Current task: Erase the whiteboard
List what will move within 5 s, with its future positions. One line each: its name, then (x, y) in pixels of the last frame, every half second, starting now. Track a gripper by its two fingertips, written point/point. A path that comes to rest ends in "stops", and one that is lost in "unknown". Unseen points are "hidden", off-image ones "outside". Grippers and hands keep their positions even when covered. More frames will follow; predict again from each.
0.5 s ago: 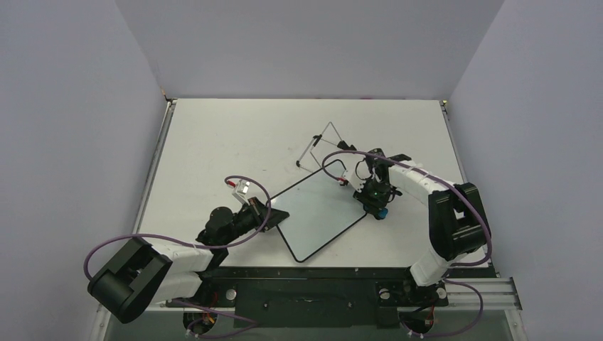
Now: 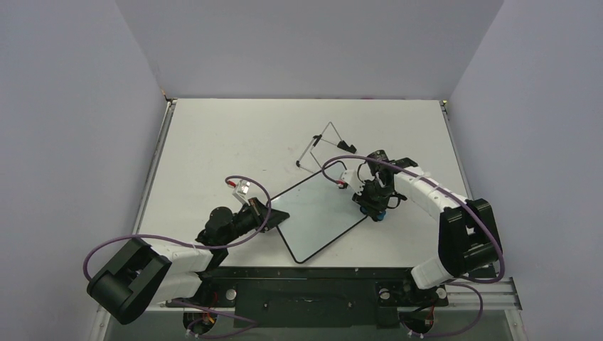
black-framed whiteboard: (319, 209) (319, 206) (319, 203) (318, 192) (316, 167) (316, 134) (324, 134) (326, 139) (326, 142) stops
blue and black eraser: (373, 212) (382, 216) (391, 219) (396, 222) stops
robot's left gripper: (289, 214)/(289, 214) (288, 213)/(288, 213) (286, 209)/(286, 209) (289, 205)/(289, 205) (290, 189)/(290, 189) (294, 145)/(294, 145) (307, 140)/(307, 140) (308, 148)/(308, 148) (304, 157)/(310, 157) (281, 149)/(290, 149) (221, 157)/(240, 154)
robot's right gripper: (371, 216)/(372, 213) (343, 232)/(343, 229) (393, 212)/(395, 210) (395, 224)/(407, 210) (391, 209)/(404, 190) (384, 200)/(401, 184) (384, 202)/(401, 186) (383, 203)/(401, 188) (384, 202)/(402, 187) (401, 186)/(425, 175) (419, 171)/(448, 169)

